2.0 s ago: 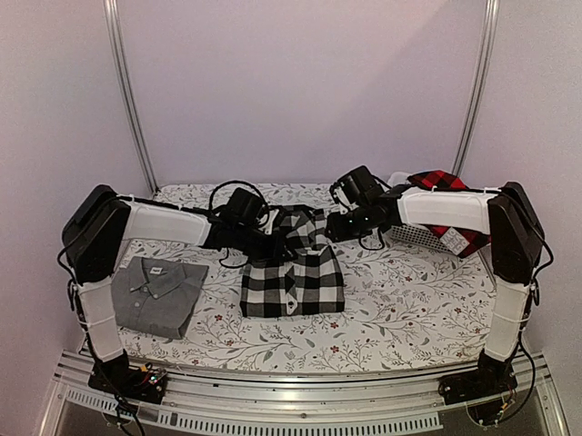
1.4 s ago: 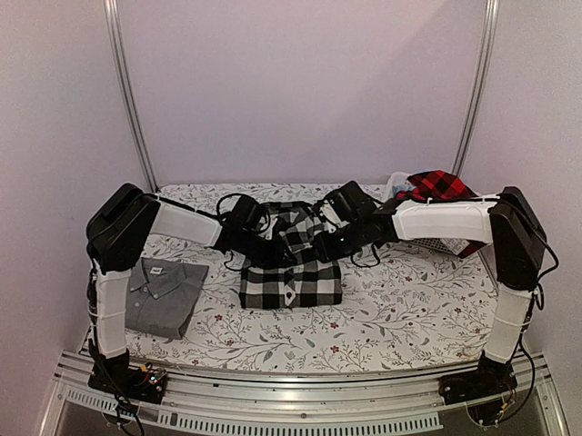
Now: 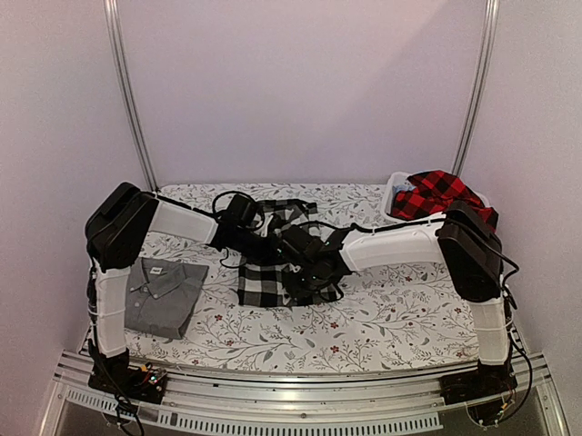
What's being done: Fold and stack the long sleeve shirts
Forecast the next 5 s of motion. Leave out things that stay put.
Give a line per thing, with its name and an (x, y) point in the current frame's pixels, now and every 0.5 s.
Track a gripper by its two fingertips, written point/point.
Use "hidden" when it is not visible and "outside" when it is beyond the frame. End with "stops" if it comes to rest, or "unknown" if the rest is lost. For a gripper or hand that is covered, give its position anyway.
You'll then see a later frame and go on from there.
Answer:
robot's left gripper: (284, 261)/(290, 259) (284, 260)/(290, 259) (280, 249)/(289, 247) (239, 269)/(249, 267) (230, 297)/(239, 296) (236, 302)/(245, 302) (238, 304)/(243, 304) (237, 304)/(245, 304) (243, 304)/(243, 304) (235, 295)/(235, 295) (240, 215)/(240, 215)
robot's right gripper: (291, 291)/(309, 283) (308, 286)/(324, 280) (320, 300)/(334, 296) (329, 295)/(344, 291) (328, 304)/(342, 300) (328, 306)/(339, 302) (329, 304)/(335, 301) (330, 302)/(332, 301) (331, 302)/(331, 302) (332, 290)/(332, 290) (315, 195)/(315, 195)

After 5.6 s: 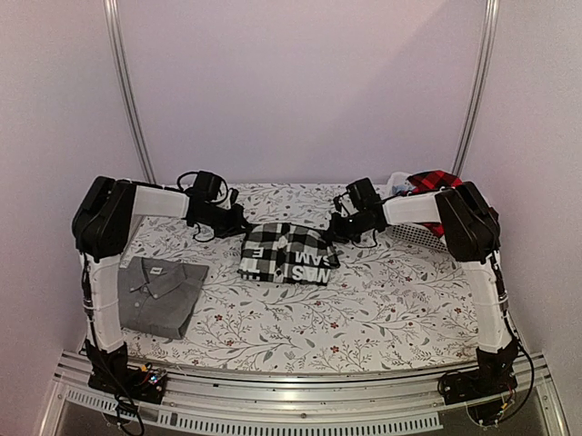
black and white checked shirt: (287, 254) (285, 260) (281, 262) stops
robot's left gripper: (251, 229)/(251, 229) (230, 223)/(242, 217) (245, 239)/(247, 238) (245, 277)/(246, 277) (241, 271)/(244, 270) (228, 261)/(239, 256) (236, 265)/(247, 259) (237, 264)/(249, 258) (239, 265)/(250, 258) (237, 267)/(248, 261) (246, 268)/(247, 268)
robot's right gripper: (324, 238)/(324, 238) (325, 229)/(336, 231) (299, 241)/(311, 240) (303, 252)/(315, 252) (302, 252)/(314, 250) (312, 284)/(323, 282) (320, 260)/(336, 259) (317, 262)/(332, 261) (309, 263)/(320, 263) stops

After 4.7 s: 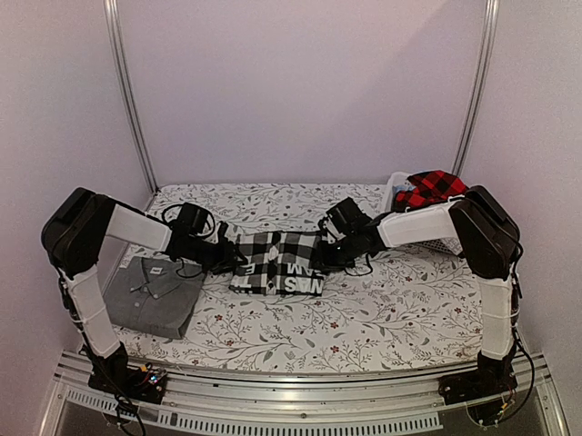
black and white checked shirt: (278, 263) (276, 263) (266, 259) (246, 246) (239, 244) (253, 256) (266, 264) (266, 264) (268, 264) (278, 267) (294, 275)
robot's left gripper: (238, 268)/(247, 263) (244, 268)/(245, 268) (233, 252)/(234, 252) (231, 223)/(232, 223) (264, 217)/(264, 217) (273, 226)/(274, 224) (281, 232)/(302, 220) (214, 254)/(226, 248) (205, 274)/(215, 269) (245, 275)/(245, 275) (259, 284)/(263, 282)
robot's right gripper: (313, 266)/(318, 267) (310, 262)/(324, 263) (303, 256)/(308, 256) (262, 264)/(266, 264) (225, 259)/(230, 261) (267, 269)/(276, 271) (314, 248)/(333, 250) (303, 263)/(318, 261) (301, 270)/(315, 268) (317, 282)/(318, 281) (325, 302)/(331, 302)

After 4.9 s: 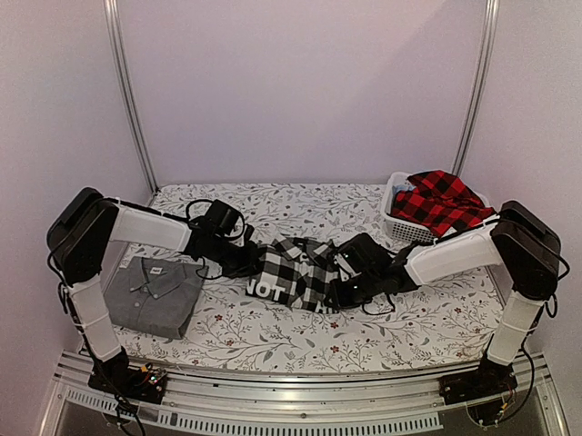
robot's left gripper: (264, 273)/(265, 272) (245, 280)/(253, 276) (236, 275)/(248, 269) (245, 264)/(255, 258) (253, 245)/(254, 245) (243, 256)/(253, 251) (246, 262)/(254, 258) (251, 254)/(251, 254) (247, 254)/(247, 254) (247, 255)/(247, 255) (228, 239)/(240, 233)
robot's right gripper: (325, 302)/(329, 302) (326, 293)/(338, 293) (329, 254)/(345, 254) (317, 246)/(332, 245) (318, 246)/(323, 246) (319, 243)/(320, 243) (319, 243)/(320, 243) (321, 240)/(321, 240) (320, 232)/(322, 232) (316, 235)/(337, 233) (317, 243)/(336, 242)

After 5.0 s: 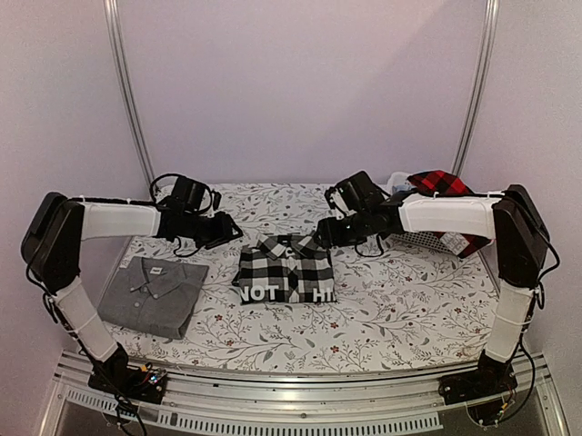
black and white checked shirt: (286, 271) (286, 271) (286, 271) (286, 271) (321, 274) (351, 278) stops
folded gray button shirt: (153, 296) (153, 296) (153, 296) (153, 296) (153, 296) (153, 296) (162, 293) (201, 279) (221, 273) stops
robot's left gripper: (229, 240)/(242, 234) (210, 253)/(230, 244) (205, 254)/(227, 243) (200, 256)/(224, 246) (189, 275)/(216, 267) (187, 295)/(206, 292) (203, 282)/(204, 282) (254, 269)/(255, 269) (263, 258)/(278, 256) (288, 257)/(305, 253) (304, 275)/(323, 271)
robot's right gripper: (316, 239)/(335, 237) (321, 265)/(337, 264) (321, 271)/(333, 271) (328, 271)/(328, 271) (365, 275)/(365, 275) (395, 278)/(395, 278) (396, 277)/(396, 277) (397, 276)/(397, 276) (392, 271)/(397, 272) (388, 268)/(404, 270) (384, 273)/(400, 276)

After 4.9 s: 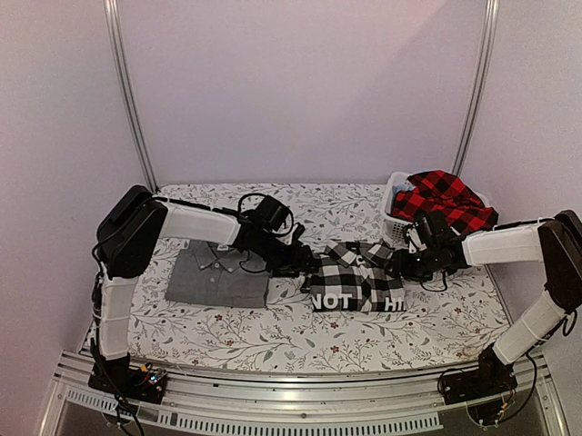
black and white checked shirt: (353, 278) (354, 278) (343, 266) (310, 238) (234, 242) (215, 255) (214, 261) stops
robot's left gripper: (299, 275)/(318, 271) (317, 282)/(326, 279) (322, 271)/(322, 270) (279, 237)/(280, 237) (205, 245)/(205, 245) (185, 253)/(186, 253) (181, 257)/(188, 253) (167, 238)/(184, 230) (196, 232)/(213, 224) (248, 245)/(265, 239) (277, 265)/(296, 262)
robot's right gripper: (386, 270)/(401, 273) (380, 274)/(391, 276) (378, 264)/(378, 264) (329, 227)/(329, 227) (249, 233)/(249, 233) (226, 249)/(227, 249) (243, 264)/(260, 273) (250, 246)/(261, 246) (244, 292)/(253, 288) (275, 262)/(302, 255) (324, 249)/(355, 247)

